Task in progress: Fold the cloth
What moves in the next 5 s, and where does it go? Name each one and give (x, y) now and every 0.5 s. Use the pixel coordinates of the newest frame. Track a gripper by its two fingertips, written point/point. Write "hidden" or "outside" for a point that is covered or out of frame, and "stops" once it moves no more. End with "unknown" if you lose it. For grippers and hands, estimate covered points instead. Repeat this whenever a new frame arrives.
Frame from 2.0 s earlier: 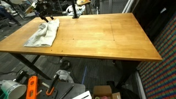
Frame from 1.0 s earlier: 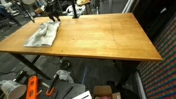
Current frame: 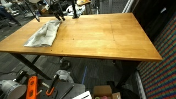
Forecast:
gripper: (65, 20)/(61, 21) (66, 19)/(63, 20) (66, 18)/(62, 18) (61, 9)/(55, 9) (43, 10)/(36, 11) (28, 20)/(19, 23) (33, 22)/(25, 27) (40, 21)/(32, 25) (46, 22)/(39, 25) (47, 25)/(44, 26) (46, 24)/(45, 24)

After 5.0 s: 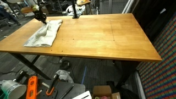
gripper: (46, 24)/(45, 24) (45, 17)/(44, 17) (45, 17)/(44, 16) (47, 17)/(47, 17) (48, 17)/(45, 16) (46, 16)/(40, 17) (48, 19)/(43, 21) (54, 18)/(50, 20) (58, 19)/(54, 21) (60, 19)/(57, 21) (64, 19)/(61, 21)

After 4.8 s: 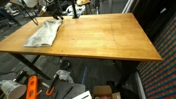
gripper: (63, 19)/(60, 21) (66, 19)/(63, 21) (67, 18)/(64, 20) (68, 17)/(66, 18) (67, 15)/(64, 15) (56, 11)/(51, 11) (47, 18)/(41, 20) (48, 23)/(42, 25) (49, 23)/(45, 24) (50, 22)/(49, 23) (49, 20)/(49, 20)

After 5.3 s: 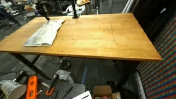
gripper: (49, 20)/(48, 20) (49, 19)/(45, 20) (46, 19)/(39, 20) (47, 26)/(37, 27) (50, 31)/(40, 32) (45, 35)/(34, 37) (30, 35)/(17, 38) (22, 28)/(10, 30) (32, 34)/(21, 36) (36, 38)/(26, 40) (38, 41)/(31, 43)

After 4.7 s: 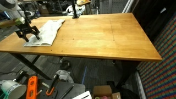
gripper: (39, 39)/(29, 42) (36, 41)/(31, 43) (35, 41)/(34, 41) (35, 41)/(35, 41) (38, 40)/(35, 41) (48, 37)/(38, 40) (51, 37)/(40, 41) (43, 35)/(31, 39) (32, 37)/(20, 39) (34, 37)/(23, 39) (35, 39)/(25, 41)

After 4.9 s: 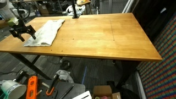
gripper: (35, 39)/(24, 41) (35, 41)/(30, 42) (35, 41)/(35, 41) (35, 39)/(34, 39) (29, 37)/(28, 37) (25, 39)/(25, 39) (26, 38)/(21, 39) (33, 26)/(22, 28) (38, 16)/(28, 19) (46, 18)/(38, 20) (55, 21)/(50, 22)

